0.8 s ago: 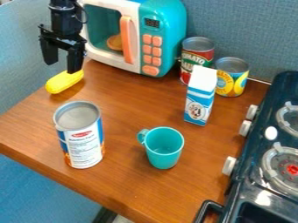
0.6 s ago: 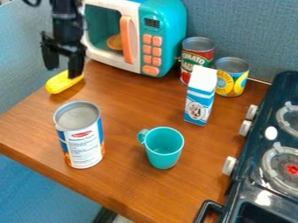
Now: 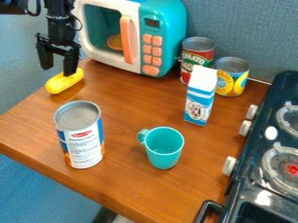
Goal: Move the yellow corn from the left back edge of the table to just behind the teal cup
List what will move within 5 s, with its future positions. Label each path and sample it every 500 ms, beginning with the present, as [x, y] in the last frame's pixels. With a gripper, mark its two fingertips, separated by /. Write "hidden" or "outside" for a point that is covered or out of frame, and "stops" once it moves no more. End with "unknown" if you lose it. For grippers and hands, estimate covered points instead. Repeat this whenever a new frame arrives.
yellow corn: [65, 81] [61, 79] [55, 79] [52, 75] [72, 61] [107, 80] [124, 84] [139, 100] [144, 107] stops
black robot gripper: [48, 68]/[69, 75] [48, 77]/[69, 84] [45, 83]/[63, 89] [42, 81]/[59, 86] [62, 66]/[80, 72] [95, 84]/[113, 91] [112, 89]/[130, 95] [126, 107]/[145, 111] [131, 113]/[152, 117] [131, 111]/[155, 114] [123, 99]/[147, 98]

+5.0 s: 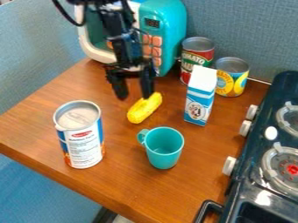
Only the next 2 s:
black robot gripper: [123, 99]/[147, 98] [70, 75]/[96, 79] [70, 81]/[98, 87] [90, 98]/[120, 107] [114, 122]/[148, 133]

